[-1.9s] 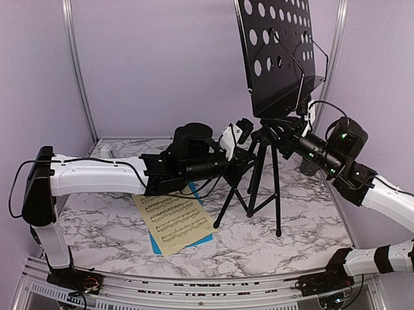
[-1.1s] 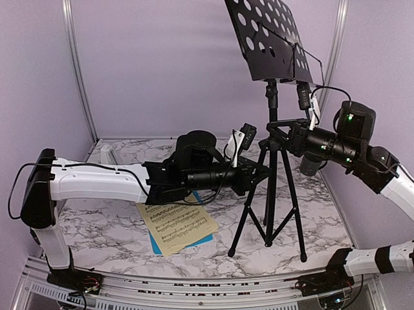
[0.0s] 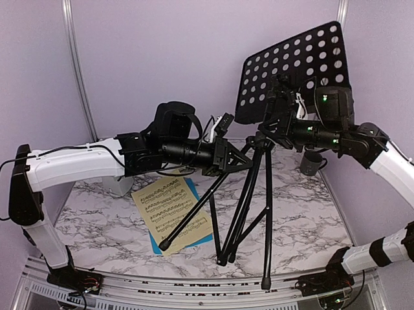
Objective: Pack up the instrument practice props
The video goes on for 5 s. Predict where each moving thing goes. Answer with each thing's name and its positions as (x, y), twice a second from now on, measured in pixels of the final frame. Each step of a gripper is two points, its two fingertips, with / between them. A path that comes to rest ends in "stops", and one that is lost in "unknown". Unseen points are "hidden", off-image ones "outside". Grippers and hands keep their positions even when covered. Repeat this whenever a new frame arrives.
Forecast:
black tripod music stand: (269, 139) (252, 143) (253, 160) (253, 170) (246, 180) (241, 191) (234, 199) (233, 197) (232, 195) stops
robot's left gripper: (248, 163)/(250, 162) (240, 172)/(242, 170) (232, 173)/(234, 171) (226, 182)/(229, 182) (213, 186)/(215, 185) (209, 194)/(212, 194) (211, 201)/(213, 201) (210, 200)/(212, 199) (207, 196)/(209, 196) stops
robot's right gripper: (261, 127)/(264, 129) (258, 138)/(260, 141) (257, 143)/(259, 147) (258, 160)/(260, 163) (246, 165)/(248, 169) (241, 178)/(242, 181) (237, 187)/(238, 191) (240, 186)/(242, 194) (247, 189)/(252, 197) (220, 218)/(226, 225) (206, 220)/(208, 222)

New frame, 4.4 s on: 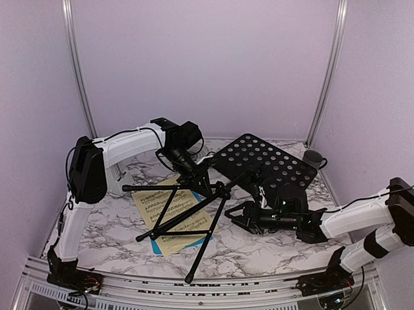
black tripod music stand: (232, 193) (233, 193) (234, 194) (235, 194) (235, 194) (235, 194) (235, 193) (234, 189) (231, 184) (231, 182) (233, 181)
robot's left gripper: (208, 196)/(210, 195) (208, 196)/(210, 195) (205, 181)/(212, 181) (182, 169)/(192, 171) (162, 188)/(174, 193) (166, 201)/(168, 202) (168, 211)/(171, 212) (173, 221)/(175, 222) (176, 232)/(179, 233) (181, 240)/(183, 241) (181, 237)/(183, 238)
robot's right gripper: (226, 213)/(232, 220) (205, 219)/(208, 222) (208, 223)/(210, 225) (209, 223)/(210, 225) (209, 223)/(210, 225) (209, 224)/(210, 226) (208, 225)/(209, 226) (205, 221)/(206, 223) (200, 218)/(201, 220) (198, 216)/(199, 218) (200, 214)/(203, 218)

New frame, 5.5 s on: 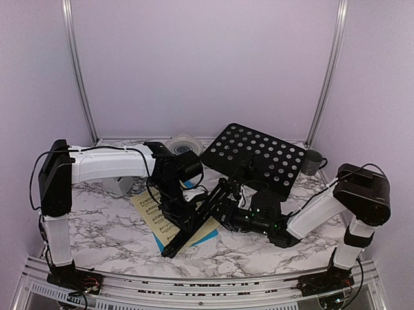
yellow sheet music: (174, 214) (174, 210) (176, 203) stops
blue sheet music: (177, 212) (177, 209) (177, 204) stops
robot's left gripper: (185, 230)/(190, 232) (183, 225)/(193, 230) (181, 217)/(200, 231) (182, 197)/(203, 213) (200, 187)/(220, 200) (207, 194)/(224, 204) (210, 194)/(220, 201) stops
robot's right gripper: (204, 206)/(211, 213) (202, 203)/(210, 213) (204, 203)/(213, 214) (230, 186)/(239, 196) (257, 164)/(269, 171) (258, 167)/(270, 173) (261, 166)/(273, 171) (268, 155)/(280, 162) (262, 161)/(274, 167) (256, 151)/(267, 157) (251, 152)/(257, 156)

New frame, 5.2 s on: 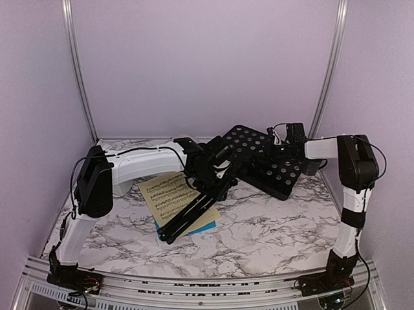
black tripod music stand: (239, 176) (242, 176) (244, 175) (245, 175) (246, 175) stops
robot's left gripper: (213, 194)/(224, 199) (217, 196)/(227, 201) (219, 196)/(229, 201) (221, 196)/(231, 200) (224, 180)/(241, 186) (202, 164)/(226, 173) (142, 150)/(168, 156) (74, 161)/(99, 158) (65, 165)/(88, 161) (66, 167)/(87, 162) (69, 162)/(90, 158)
robot's right gripper: (252, 153)/(256, 156) (254, 153)/(259, 156) (255, 151)/(262, 155) (259, 140)/(267, 144) (261, 135)/(271, 139) (270, 131)/(285, 134) (288, 149)/(307, 149) (305, 164)/(327, 164) (301, 177)/(323, 176) (306, 172)/(327, 172) (301, 169)/(321, 167)

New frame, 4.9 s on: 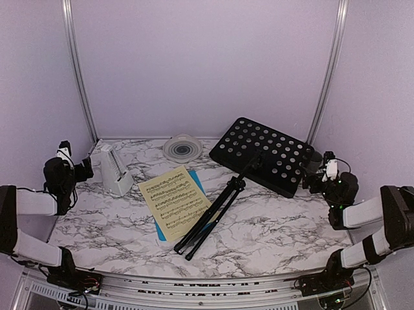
yellow sheet music: (179, 201) (179, 201) (179, 201) (178, 201) (178, 201) (177, 205) (177, 205) (177, 204) (177, 203) (181, 204) (188, 207)
robot's left gripper: (68, 162)/(89, 158) (71, 161)/(92, 159) (80, 161)/(101, 160) (84, 161)/(104, 161) stops

